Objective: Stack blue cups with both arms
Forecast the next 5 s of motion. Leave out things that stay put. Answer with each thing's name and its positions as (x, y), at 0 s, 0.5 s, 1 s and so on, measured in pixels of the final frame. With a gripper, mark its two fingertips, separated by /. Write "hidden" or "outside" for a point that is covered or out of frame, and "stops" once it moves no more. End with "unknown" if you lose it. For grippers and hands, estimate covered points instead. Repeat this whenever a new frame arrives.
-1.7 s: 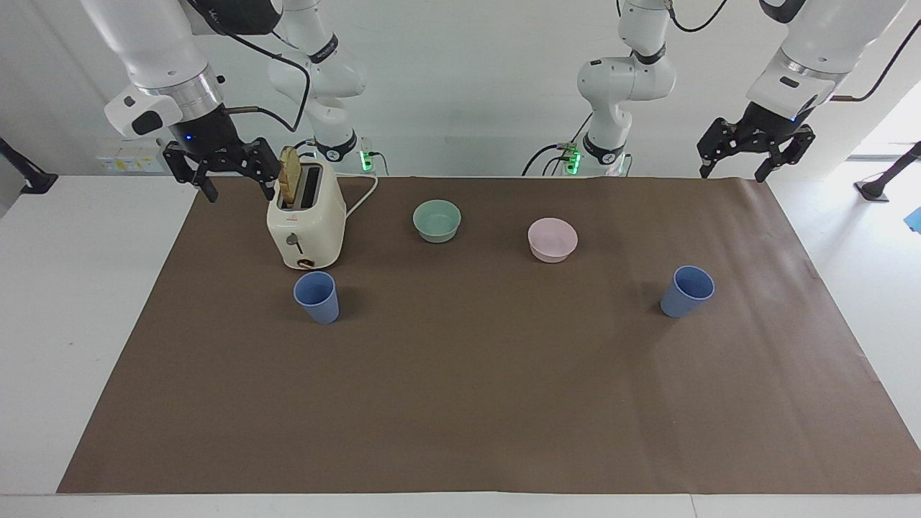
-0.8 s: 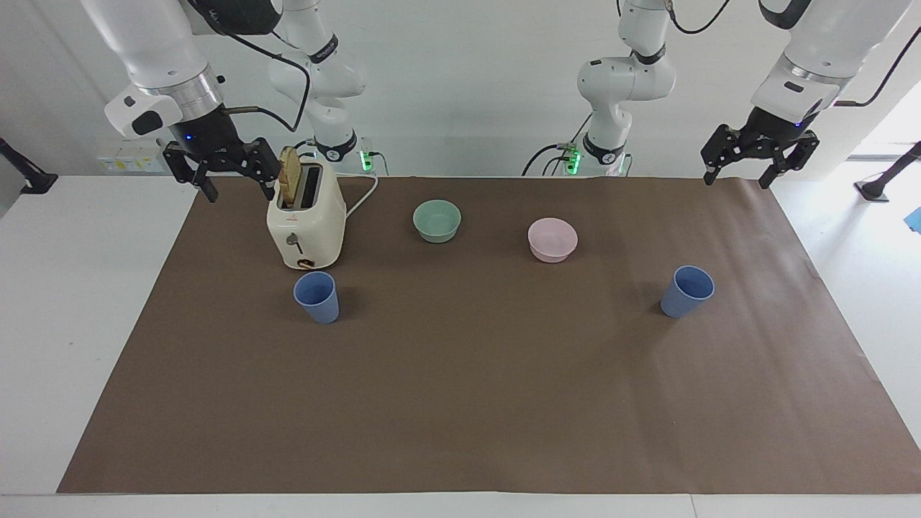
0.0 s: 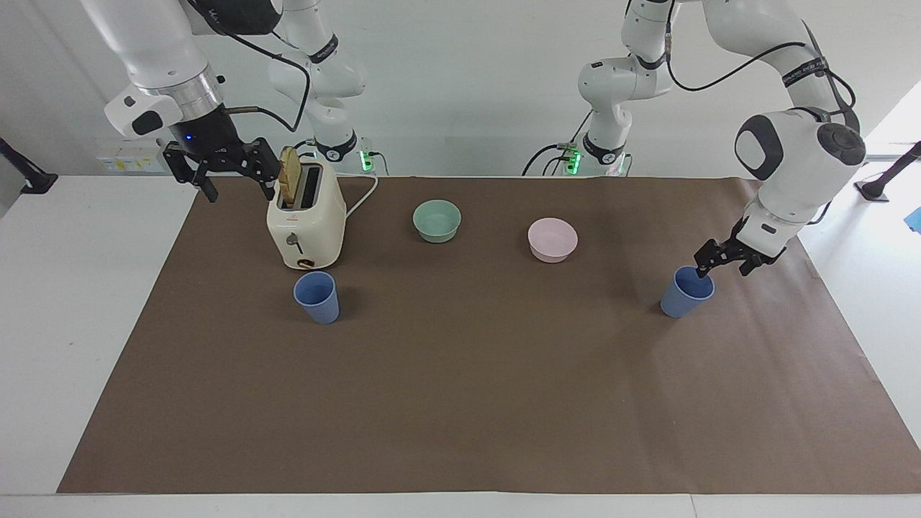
blue cup: (686, 292) (686, 292) (685, 292) (658, 288) (587, 287) (506, 291) (502, 294) stops
robot's left gripper: (702, 275)/(743, 273) (688, 285)/(726, 283) (701, 289)/(706, 289) (694, 284)/(696, 284) (553, 273)/(555, 273) (524, 290)/(526, 290) (515, 291)/(517, 291) (509, 295)/(527, 293) (564, 288)/(604, 282) (643, 256)/(688, 258) (668, 215)/(718, 217)
robot's right gripper: (215, 200)/(268, 198) (215, 200)/(268, 198) (215, 200)/(268, 198) (215, 200)/(268, 198) (215, 200)/(268, 198) (215, 200)/(268, 198) (215, 200)/(268, 198) (215, 200)/(268, 198) (214, 200)/(267, 198) (214, 202)/(267, 200) (235, 248)/(284, 247)

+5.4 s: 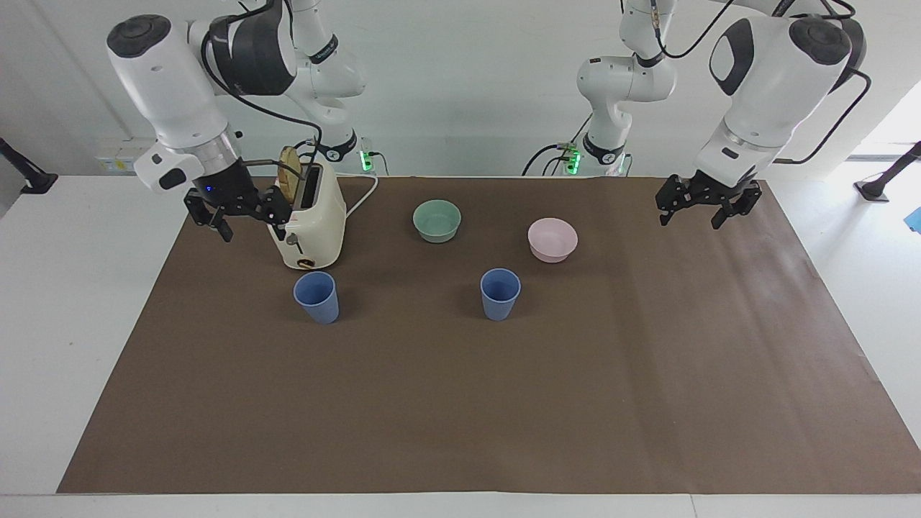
blue cup: (317, 296) (317, 296) (317, 296) (317, 296) (317, 296) (318, 296) (322, 295) (339, 286) (401, 271) (453, 255) (478, 251)
robot's left gripper: (681, 181)/(733, 184) (693, 177)/(744, 179) (698, 177)/(750, 179) stops
robot's right gripper: (255, 293)/(301, 292) (280, 304)/(323, 302) (282, 303)/(324, 300) (280, 301)/(322, 299) (281, 293)/(322, 291) (290, 291)/(320, 289) (304, 292)/(306, 292) (313, 282)/(315, 282) (371, 266)/(373, 266) (441, 246)/(443, 246) (462, 251)/(464, 250)

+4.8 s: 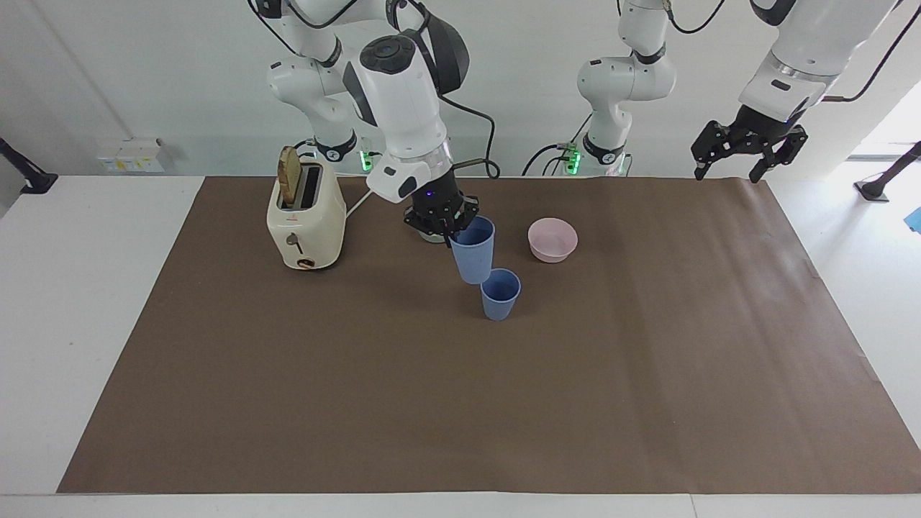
blue cup: (472, 249) (486, 254) (494, 262) (498, 266) (497, 268) (499, 280) (501, 289) stops
robot's right gripper: (459, 249)/(461, 248) (472, 255)/(474, 255) (476, 259)/(478, 259) (476, 262)/(478, 262) (476, 268)/(478, 267) (477, 278)/(483, 277) (463, 279)/(492, 275) (421, 284)/(465, 280) (364, 275)/(411, 273) (291, 250)/(342, 249) (229, 214)/(283, 215)

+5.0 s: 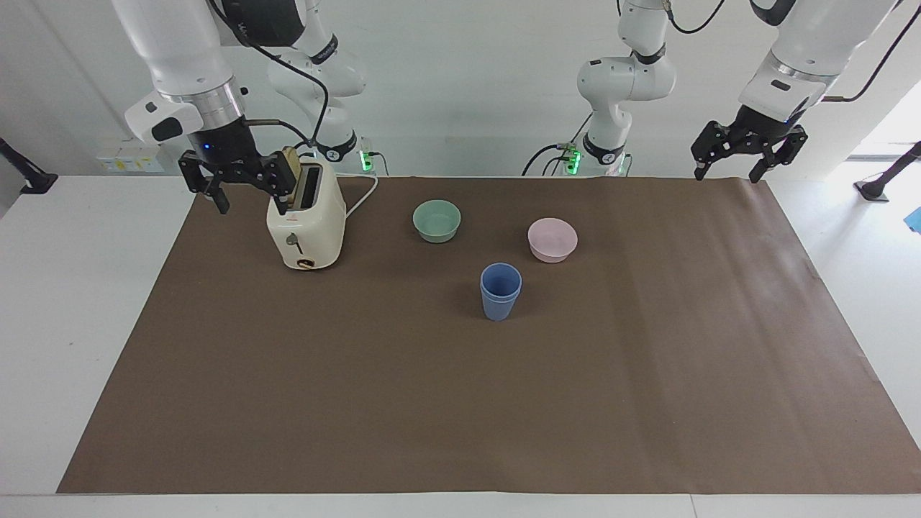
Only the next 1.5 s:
robot's right gripper: (228, 213)/(282, 214) (221, 186)/(276, 188) (217, 184)/(271, 186) (206, 182)/(260, 185)

